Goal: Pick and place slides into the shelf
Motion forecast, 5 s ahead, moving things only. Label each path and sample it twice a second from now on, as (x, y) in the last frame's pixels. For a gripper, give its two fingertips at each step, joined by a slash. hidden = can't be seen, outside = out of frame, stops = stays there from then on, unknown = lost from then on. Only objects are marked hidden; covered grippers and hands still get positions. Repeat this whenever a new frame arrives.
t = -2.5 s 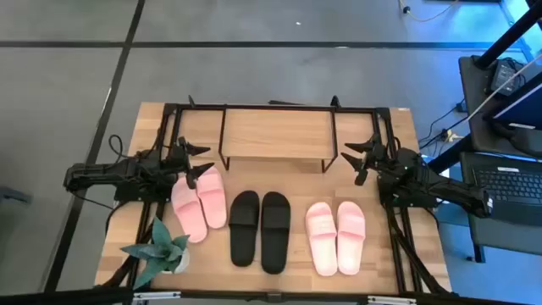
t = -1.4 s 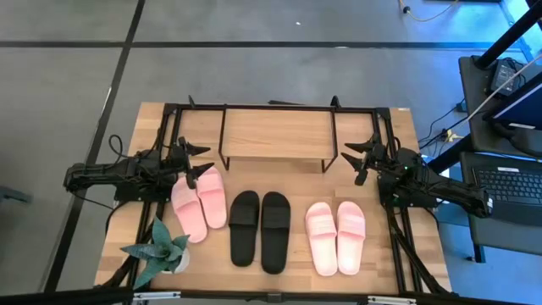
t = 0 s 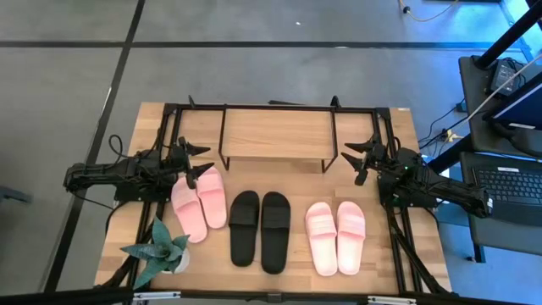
robot's right gripper: (341, 152)/(345, 144) (342, 152)/(345, 144) (341, 152)/(345, 144) (341, 152)/(345, 144) (342, 153)/(345, 145) (343, 162)/(343, 152) (340, 190)/(340, 181) (356, 216)/(358, 206) (356, 238)/(359, 228) (357, 241)/(360, 231) (353, 235)/(356, 226)

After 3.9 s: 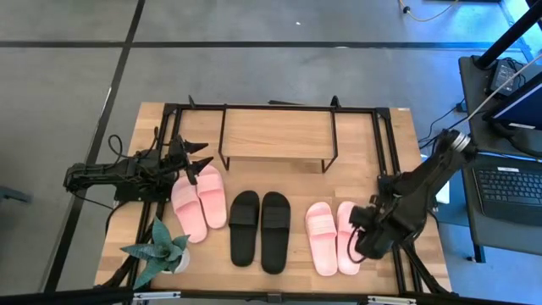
pink slide sandal: (351, 237) (351, 237) (351, 237) (350, 236) (350, 233) (349, 230) (337, 207) (316, 165) (303, 133) (298, 127) (296, 130)
robot's right gripper: (358, 233)/(361, 223) (356, 242)/(359, 232) (353, 237)/(356, 227) (356, 227)/(360, 218) (357, 222)/(357, 222) (362, 216)/(363, 216) (340, 192)/(340, 192) (321, 146)/(321, 146) (309, 109)/(309, 109) (303, 111)/(303, 111) (300, 116)/(300, 116)

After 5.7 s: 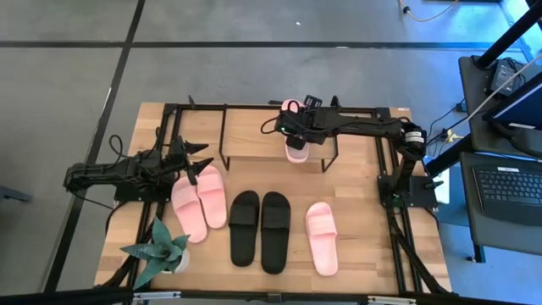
robot's left gripper: (209, 146)/(214, 158) (209, 146)/(214, 158) (209, 146)/(214, 158) (209, 146)/(214, 158) (209, 146)/(214, 158) (209, 146)/(214, 158) (209, 146)/(214, 158) (209, 146)/(214, 158) (209, 146)/(214, 158) (209, 146)/(214, 158) (214, 158)/(214, 171)
robot's right gripper: (299, 119)/(301, 114) (298, 122)/(302, 112) (298, 123)/(303, 113) (300, 126)/(304, 115) (299, 130)/(303, 118) (297, 129)/(301, 117) (311, 162)/(314, 148) (315, 218)/(315, 204) (320, 244)/(319, 230) (323, 242)/(322, 229) (321, 236)/(321, 224)

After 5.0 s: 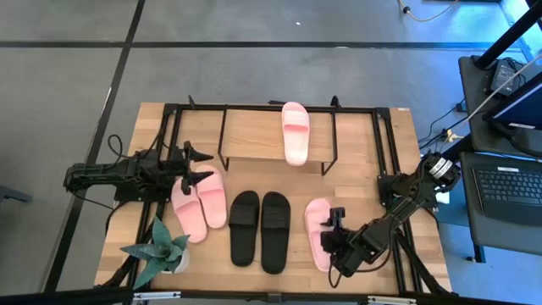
pink slide sandal: (321, 234) (321, 229) (321, 229) (322, 231) (313, 210) (292, 169) (269, 129) (267, 124) (269, 128) stops
robot's right gripper: (321, 237)/(321, 224) (321, 227)/(321, 219) (321, 225)/(321, 220) (321, 223)/(321, 223) (317, 204)/(317, 204) (290, 143)/(290, 143) (268, 113)/(268, 113) (266, 111)/(266, 111) (268, 116)/(268, 116) (269, 119)/(269, 118) (269, 122)/(270, 115)

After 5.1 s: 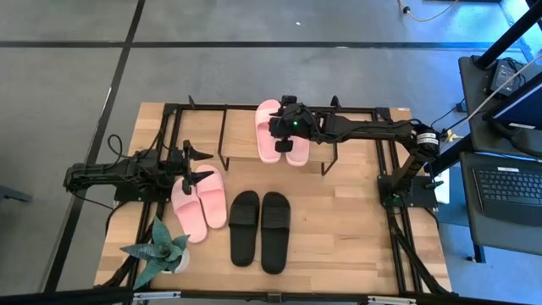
robot's right gripper: (269, 122)/(270, 115) (269, 123)/(270, 114) (269, 124)/(269, 115) (270, 128)/(271, 119) (278, 186)/(277, 177) (279, 207)/(277, 198) (274, 211)/(273, 201) (269, 211)/(268, 202) (269, 216)/(268, 200) (274, 242)/(271, 222) (275, 244)/(273, 226)

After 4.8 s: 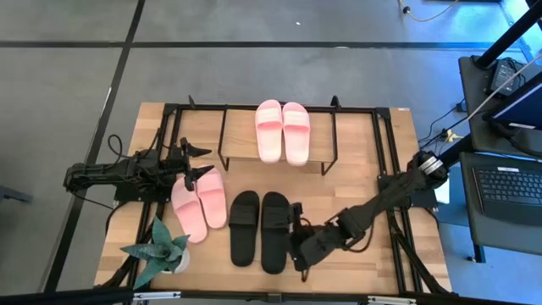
black slide sandal: (275, 232) (275, 232) (275, 232) (275, 232) (276, 232) (276, 231) (277, 226) (283, 221) (287, 217) (298, 215) (300, 210)
robot's right gripper: (277, 245)/(274, 226) (276, 245)/(274, 228) (279, 239)/(279, 223) (276, 224)/(277, 208) (278, 221)/(279, 205) (278, 214)/(279, 203) (279, 209)/(279, 208) (286, 200)/(286, 199) (290, 197)/(290, 196) (303, 196)/(303, 196) (305, 192)/(305, 192)

